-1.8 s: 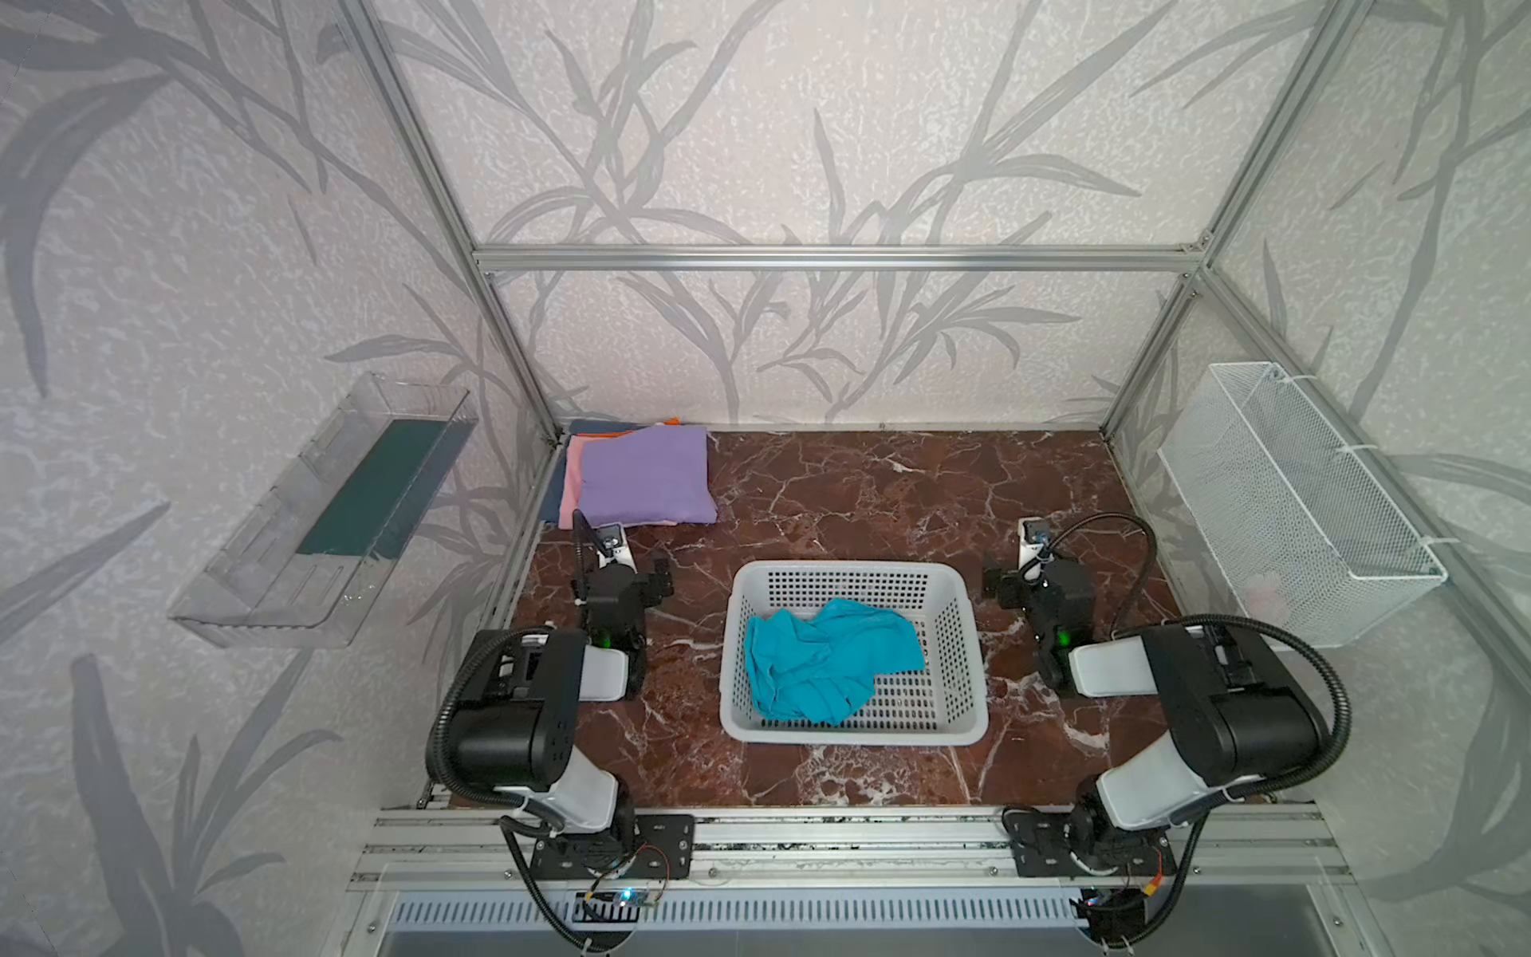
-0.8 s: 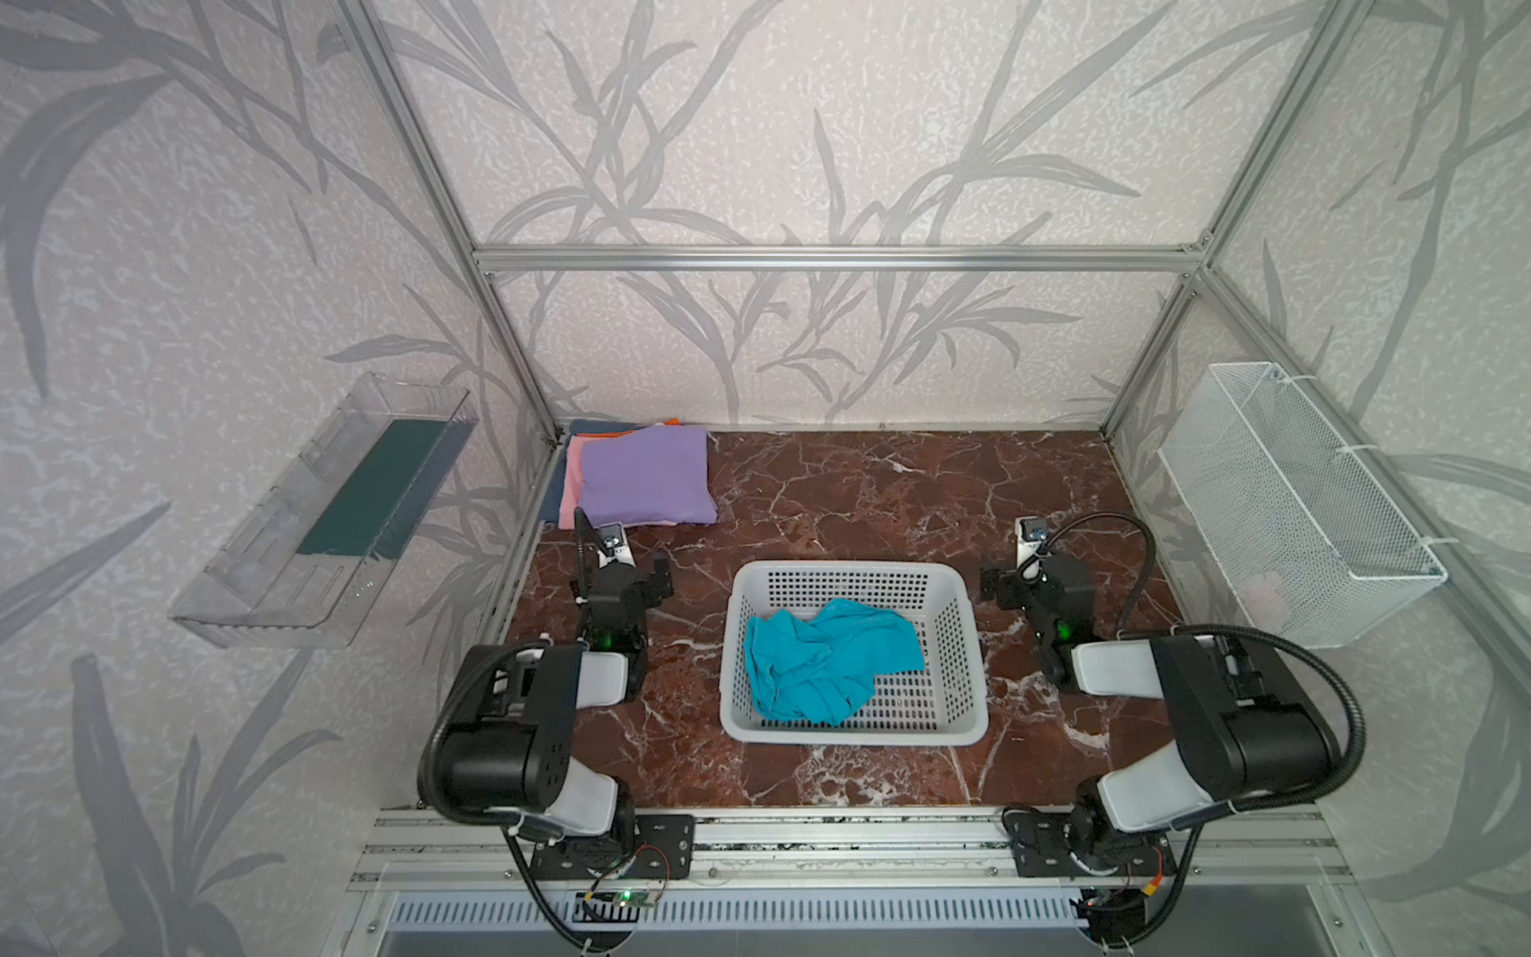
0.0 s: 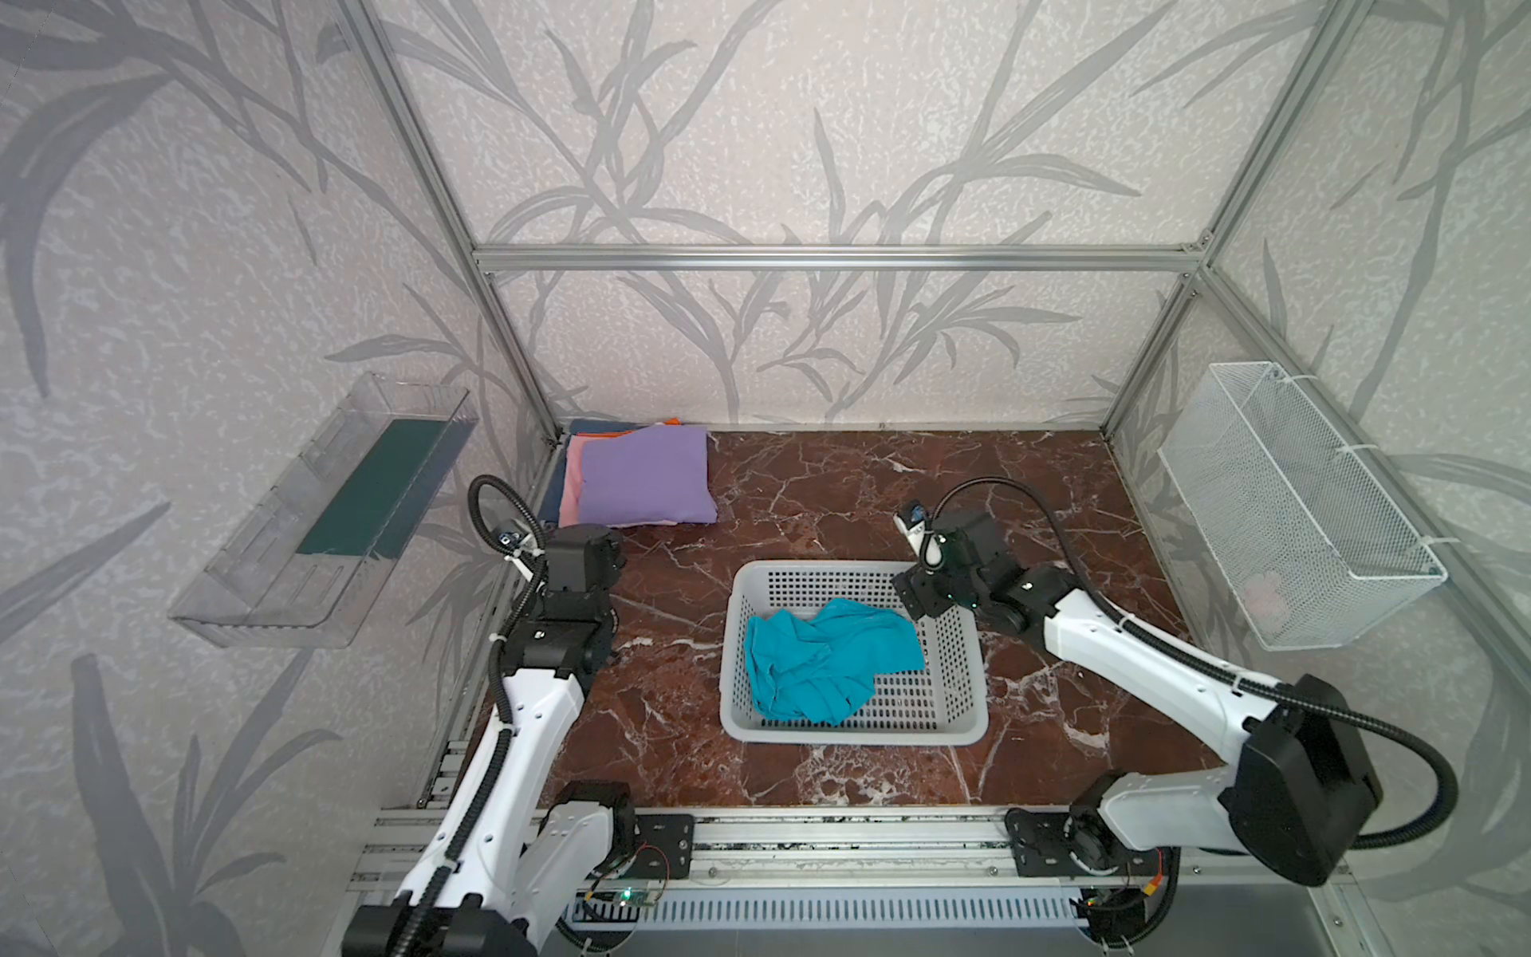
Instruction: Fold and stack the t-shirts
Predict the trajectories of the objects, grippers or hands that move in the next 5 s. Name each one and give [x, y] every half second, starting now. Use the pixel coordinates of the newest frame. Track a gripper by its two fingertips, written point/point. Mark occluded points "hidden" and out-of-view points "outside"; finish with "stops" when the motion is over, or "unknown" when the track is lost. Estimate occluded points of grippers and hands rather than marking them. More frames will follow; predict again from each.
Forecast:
teal t-shirt: [825, 658] [825, 607] [874, 549] [910, 523] [911, 522] [843, 463] [790, 490] [775, 581] stops
white perforated laundry basket: [854, 651] [844, 603] [891, 546] [930, 522] [933, 522] [930, 519] [926, 516] [923, 514] [931, 511] [998, 475] [1053, 468]
robot's left gripper: [539, 586]/[583, 541] [585, 595]/[625, 557] [597, 613]/[635, 577] [643, 602]/[677, 574] [701, 584]/[733, 566] [686, 551]/[721, 536] [657, 508]/[696, 489] [654, 529]/[691, 508] [669, 547]/[703, 526] stops
robot's right gripper: [898, 579]/[942, 549] [875, 579]/[906, 551] [960, 554]/[998, 546] [966, 502]/[1020, 497] [893, 545]/[927, 540] [906, 470]/[907, 469] [790, 468]/[791, 467] [806, 561]/[839, 541] [849, 565]/[873, 553] [949, 513]/[967, 510] [989, 491]/[1005, 490]

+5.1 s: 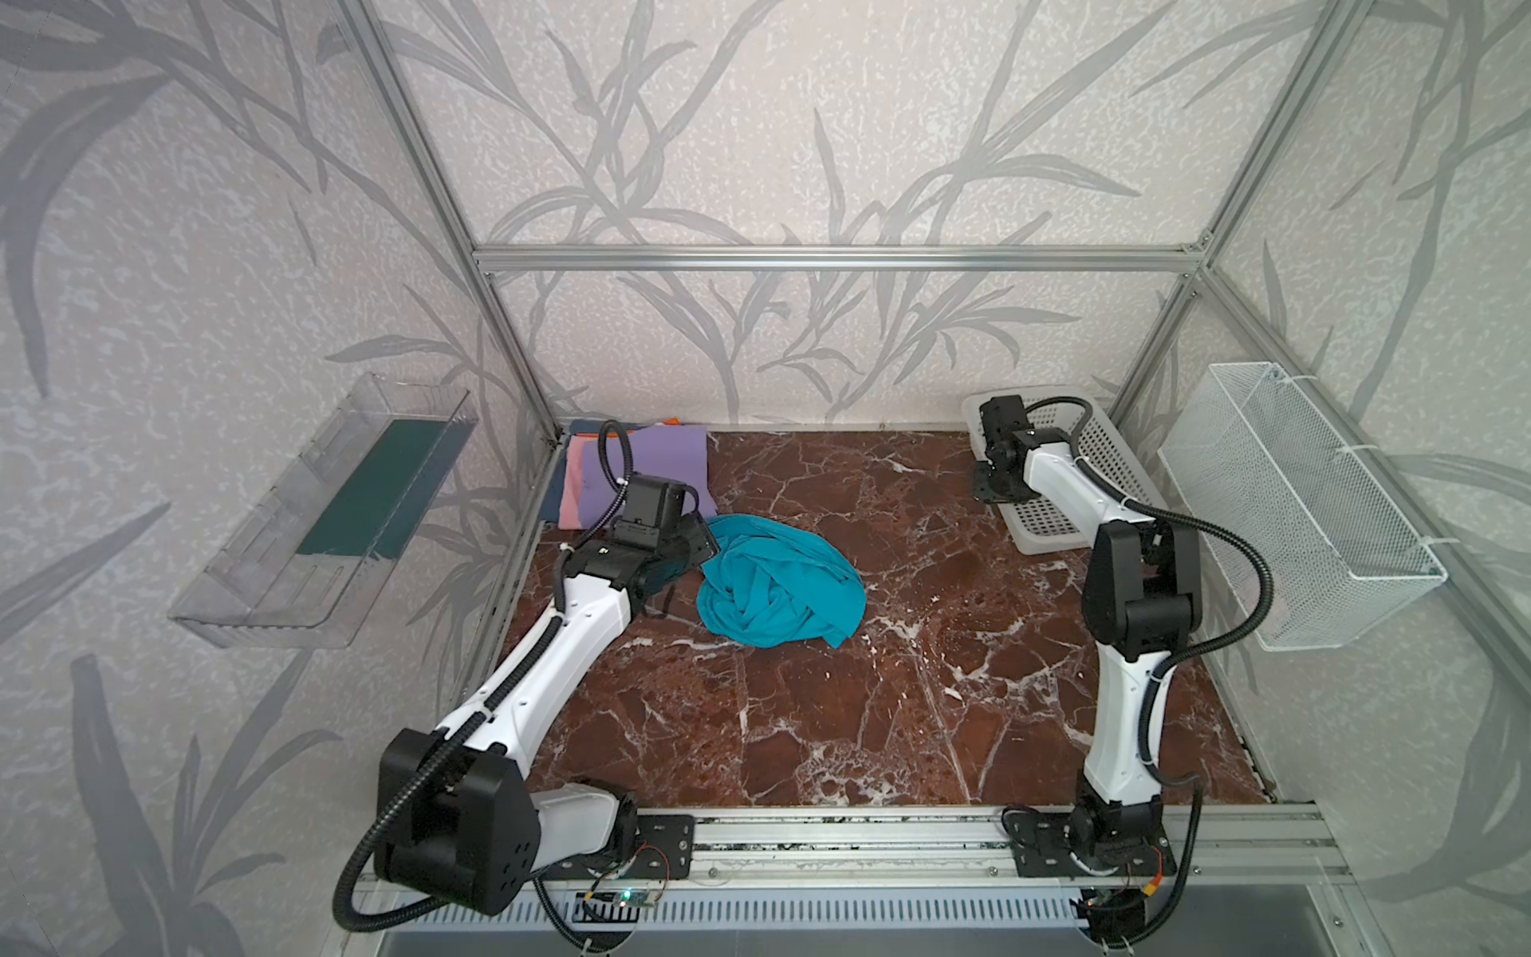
teal t-shirt: [777, 581] [777, 581] [774, 579] [760, 565] [788, 557] [843, 532] [881, 534] [840, 429] [842, 470] [861, 555] [868, 589]
robot's left gripper: [674, 554]/[708, 534] [697, 578]/[740, 557] [762, 585]/[762, 585] [770, 476]/[770, 476] [767, 474]/[767, 474] [754, 478]/[754, 478] [783, 472]/[783, 472] [747, 321]/[747, 321] [771, 447]/[771, 447] [804, 649]/[816, 649] [770, 558]/[808, 561]
robot's right gripper: [992, 491]/[1007, 491] [988, 475]/[1030, 476] [918, 504]/[958, 499] [836, 577]/[870, 565] [831, 536]/[832, 536] [990, 437]/[991, 437] [999, 447]/[1000, 447] [983, 326]/[985, 326] [1028, 418]/[1029, 418] [1001, 589]/[1019, 592] [1010, 560]/[1020, 562]

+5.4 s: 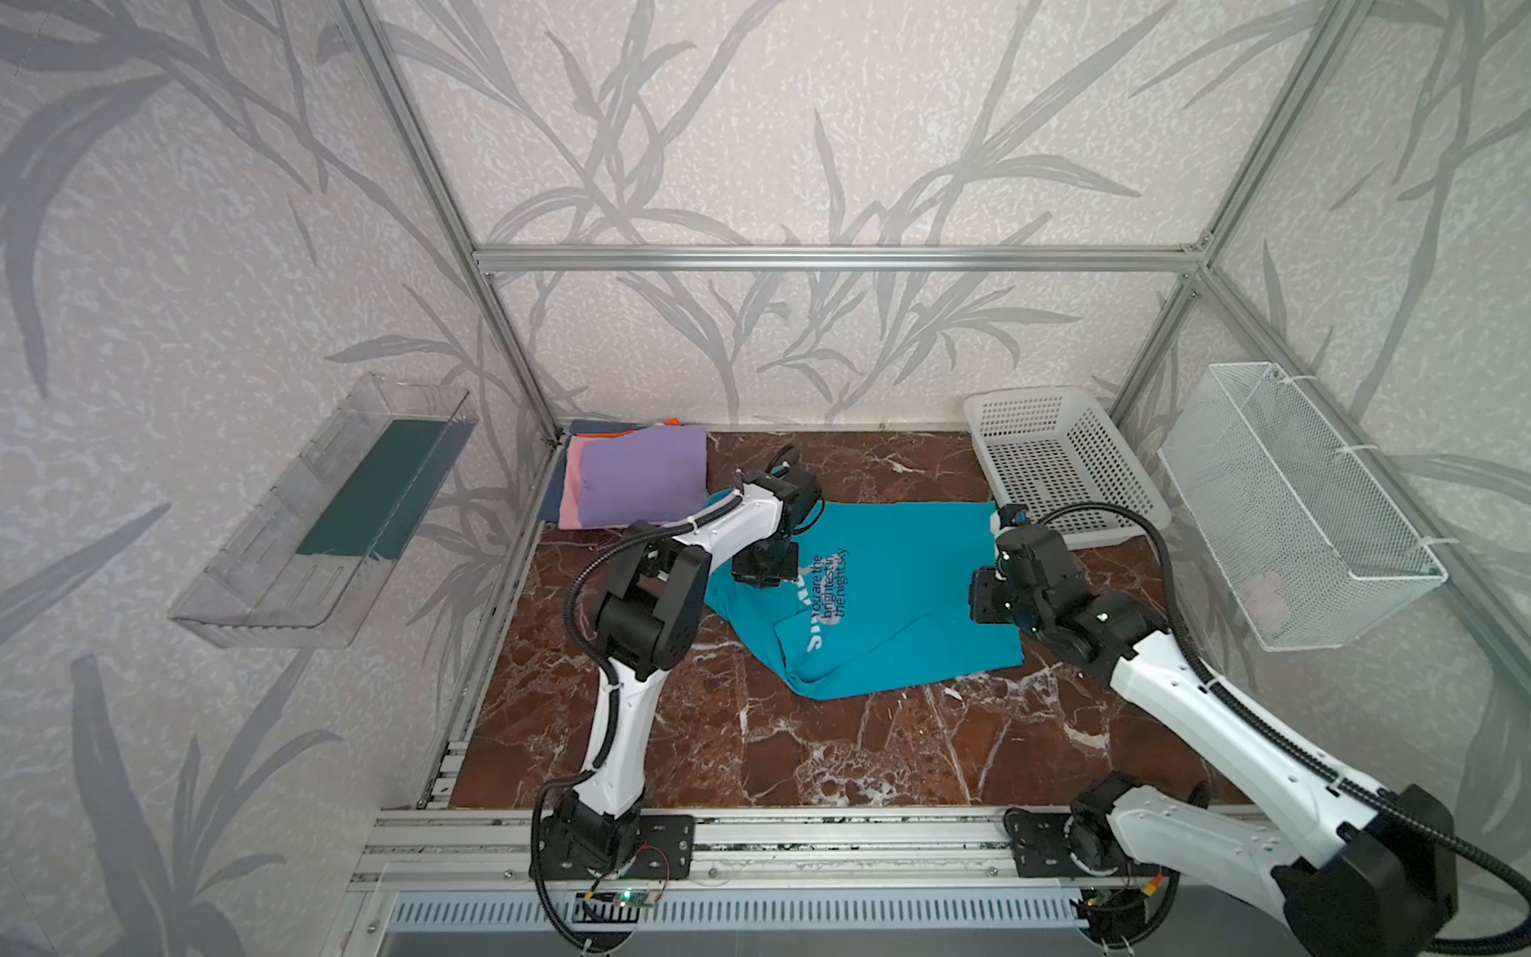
teal t-shirt: [868, 589] [865, 589] [863, 588] [861, 586] [861, 586] [858, 586] [844, 594] [835, 603] stops
robot's left gripper: [757, 585]/[762, 585] [740, 586]/[740, 586] [699, 626]/[699, 626] [664, 640]/[687, 632] [663, 643]/[688, 632] [662, 642]/[687, 631] [634, 617]/[658, 604] [619, 616]/[647, 598] [653, 614]/[678, 598] [685, 594]/[707, 581] [699, 572]/[708, 566]
robot's right gripper: [974, 580]/[986, 580] [911, 574]/[924, 572] [787, 592]/[807, 588] [770, 597]/[790, 596] [779, 593]/[805, 591] [769, 589]/[770, 589] [704, 669]/[705, 669] [700, 755]/[713, 734] [729, 723]/[744, 699] [716, 714]/[724, 701] [755, 709]/[755, 708]

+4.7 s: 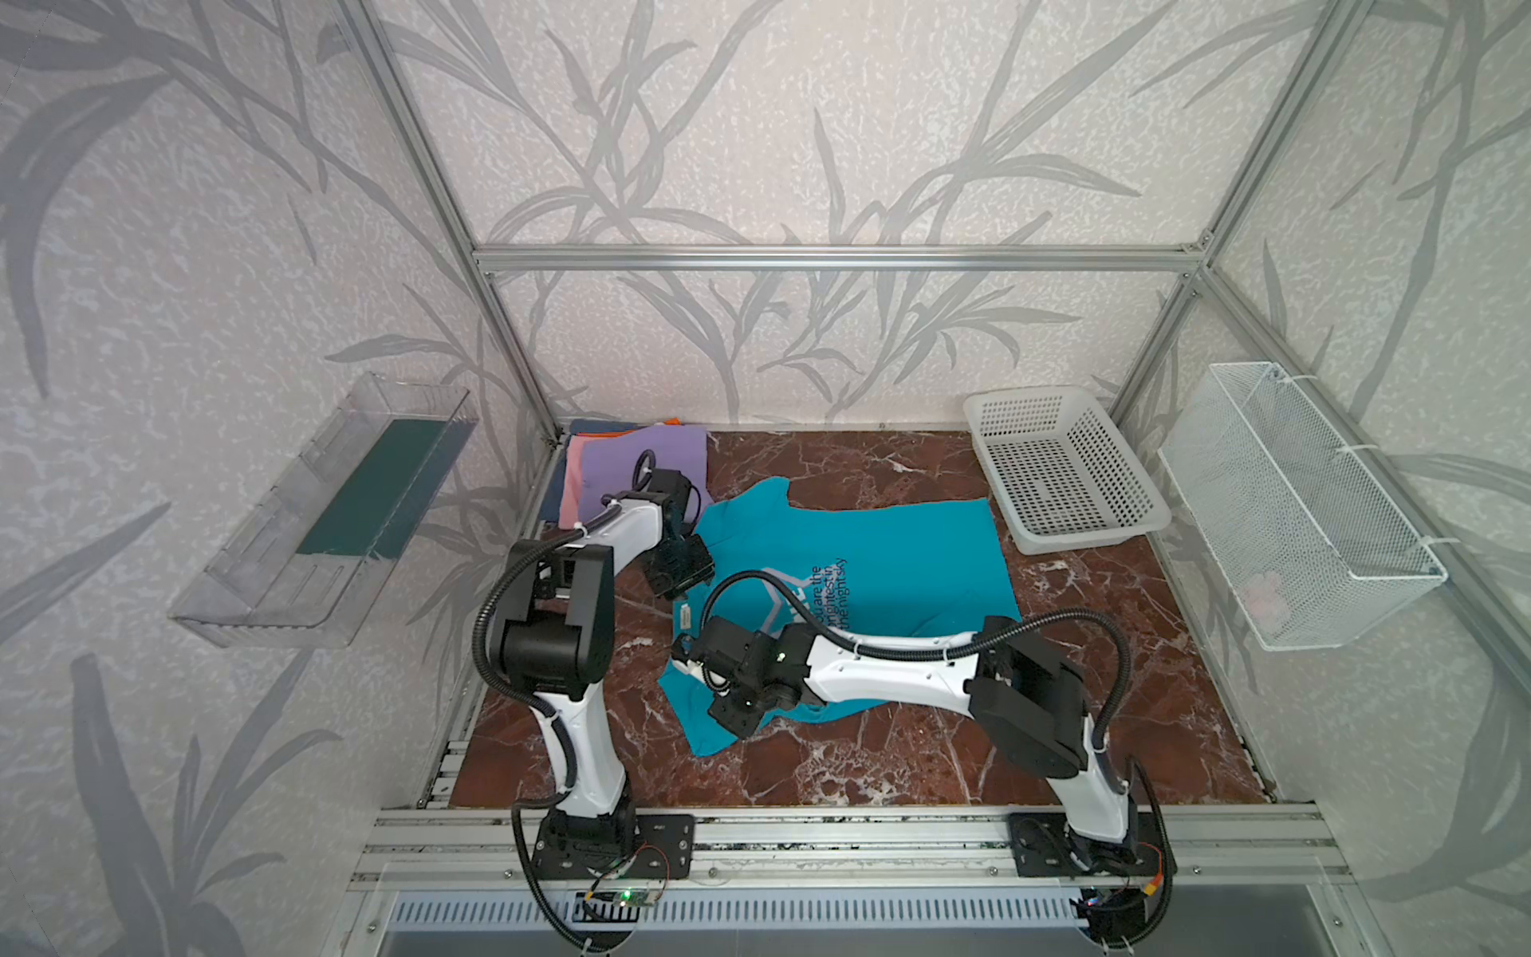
robot's left gripper: [689, 596]/[708, 585] [700, 569]/[709, 563] [700, 568]/[710, 562] [707, 549]/[716, 542] [714, 515]/[723, 509] [711, 505]/[727, 498] [706, 601]/[723, 595] [707, 618]/[723, 612] stops
robot's right gripper: [724, 705]/[724, 705] [749, 709]/[759, 690] [709, 694]/[720, 673] [742, 701]/[743, 701] [737, 771]/[748, 750] [885, 594]/[903, 588] [939, 604]/[962, 598] [950, 589]/[970, 586] [968, 587]/[969, 587] [969, 600]/[991, 598] [977, 598]/[979, 598]

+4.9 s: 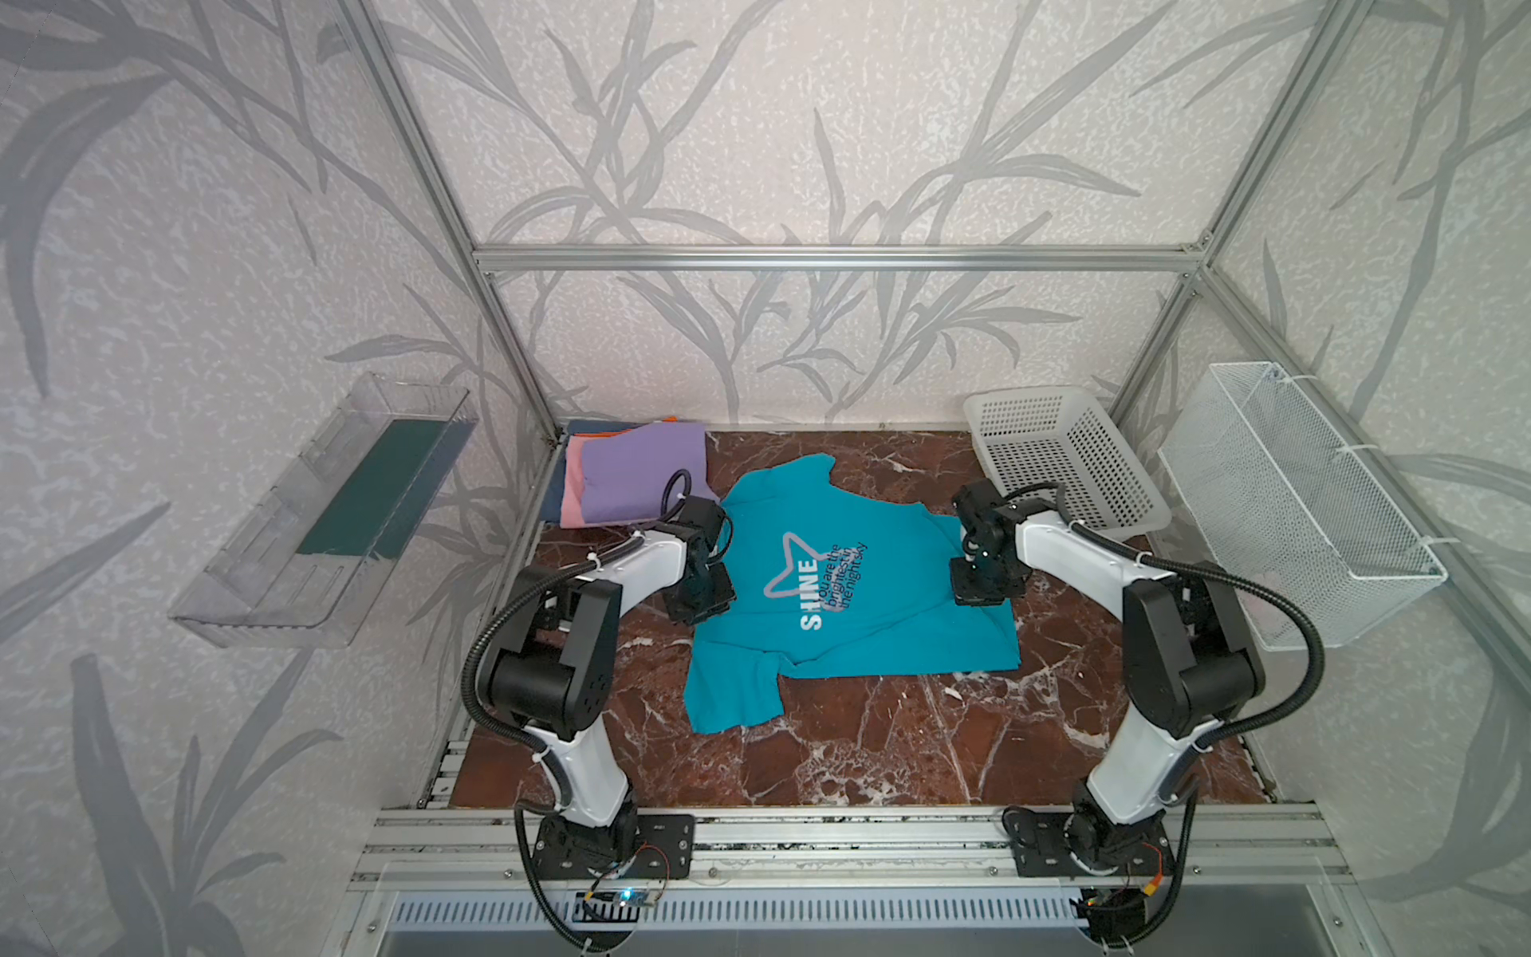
teal t-shirt: [844, 589] [844, 593] [853, 612] stops
robot's left gripper: [705, 621]/[718, 615] [707, 625]/[720, 620] [701, 660]/[714, 654] [732, 649]/[750, 644] [777, 666]/[794, 664] [771, 719]/[781, 718] [759, 688]/[769, 687] [738, 653]/[744, 651] [737, 649]/[743, 647] [736, 649]/[742, 647] [776, 626]/[783, 625]
robot's right gripper: [973, 600]/[974, 600] [1028, 674]/[1029, 675] [1034, 709]/[1061, 720] [973, 668]/[974, 668] [927, 632]/[928, 632] [916, 598]/[917, 598] [928, 630]/[929, 630] [936, 673]/[937, 673] [919, 701]/[920, 701] [924, 747]/[925, 747] [919, 677]/[919, 677]

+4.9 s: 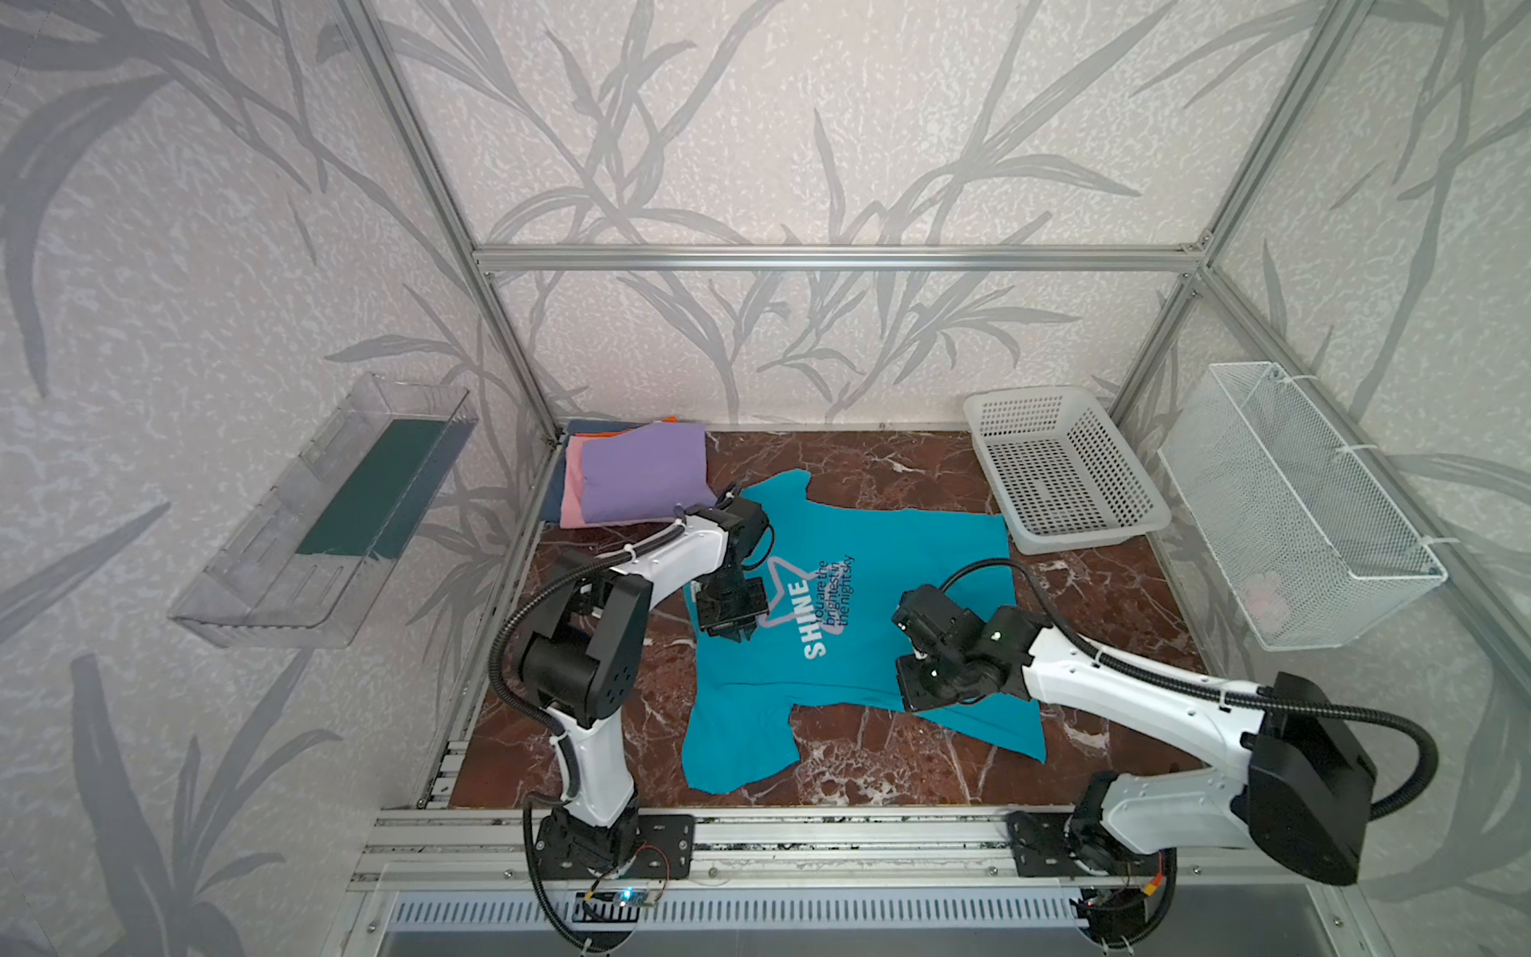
robot's left gripper: [742, 641]/[748, 640] [846, 647]/[853, 647] [874, 703]/[879, 704] [840, 706]/[844, 707] [729, 664]/[741, 662] [686, 641]/[714, 627] [706, 628]/[713, 624] [669, 620]/[669, 620] [643, 621]/[662, 609] [651, 606]/[665, 595] [661, 602]/[673, 593]
robot's right gripper: [909, 691]/[910, 691] [930, 670]/[930, 670] [930, 649]/[931, 649] [945, 646]/[946, 646] [972, 711]/[972, 711] [1004, 707]/[1005, 707] [1010, 711]/[1011, 711] [1015, 711]/[1015, 712] [962, 679]/[966, 679] [777, 749]/[790, 732] [755, 777]/[768, 751]

